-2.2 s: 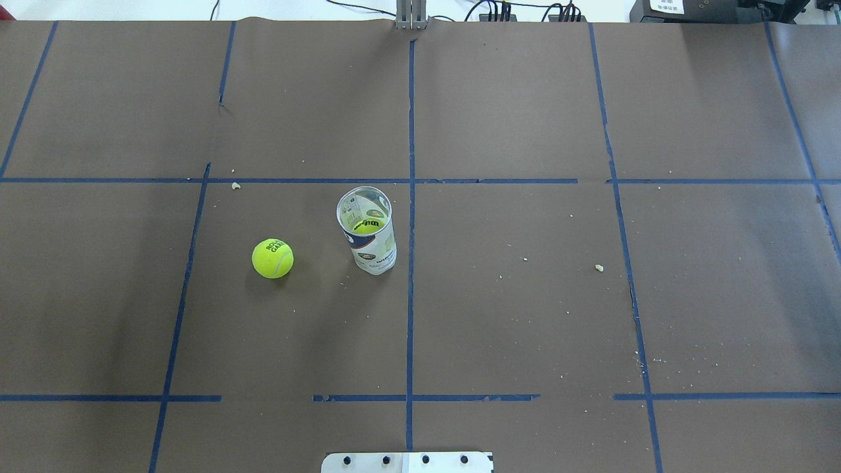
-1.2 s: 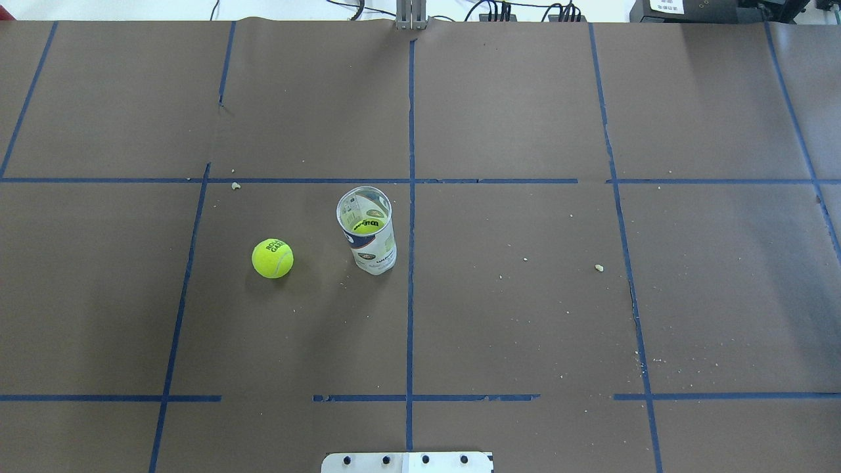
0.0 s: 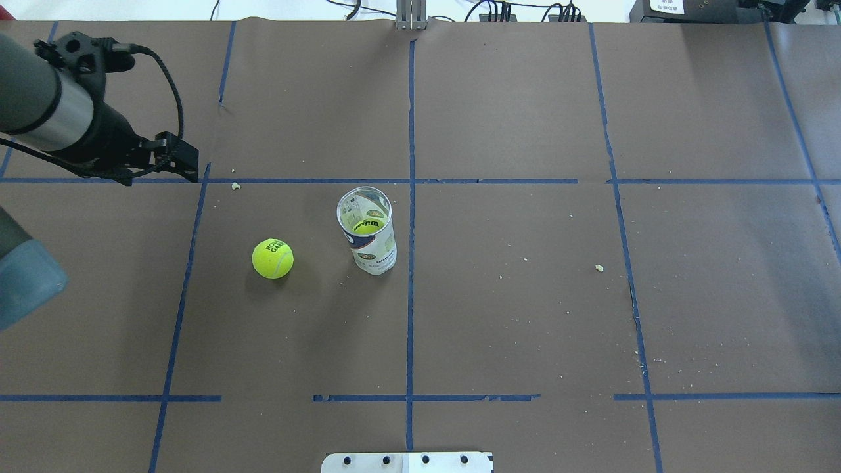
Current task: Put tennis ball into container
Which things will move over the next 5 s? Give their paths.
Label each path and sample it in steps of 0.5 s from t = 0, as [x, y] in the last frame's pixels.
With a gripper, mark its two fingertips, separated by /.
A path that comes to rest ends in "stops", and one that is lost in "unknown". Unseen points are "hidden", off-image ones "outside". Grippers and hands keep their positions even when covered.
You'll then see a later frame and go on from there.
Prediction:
yellow tennis ball: [272, 259] [272, 259] [272, 259] [272, 259] [272, 259] [272, 259] [250, 222] [225, 179] [259, 169] [320, 174] [347, 189]
robot's left gripper: [136, 181]/[196, 179] [207, 217]/[262, 216] [235, 238]/[285, 236] [244, 255]/[293, 254] [248, 258]/[296, 258] [253, 257]/[297, 257] [251, 245]/[287, 245] [209, 182]/[253, 182] [228, 154]/[278, 151] [304, 177]/[351, 172] [328, 191]/[372, 186]

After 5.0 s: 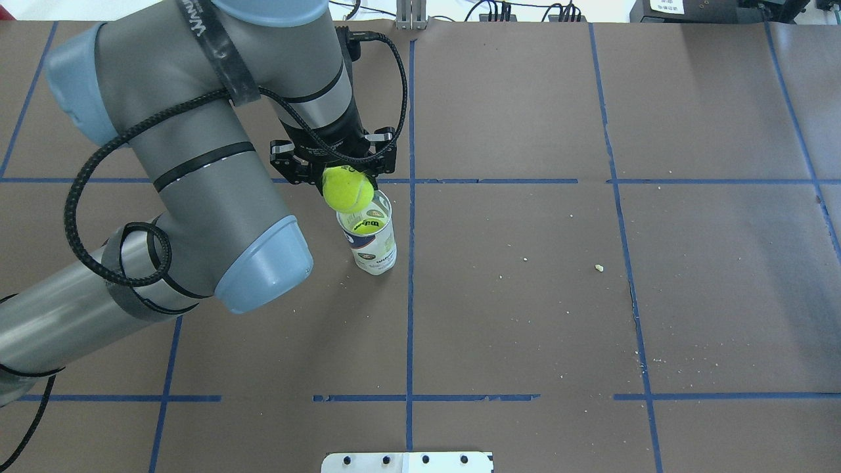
yellow tennis ball: [347, 189] [354, 198] [361, 209] [365, 217] stops
robot's left gripper: [328, 191]/[372, 187] [335, 202]/[378, 198] [326, 199]/[389, 194] [304, 199]/[369, 196] [192, 116]/[256, 121] outside/[29, 71] outside outside outside outside outside

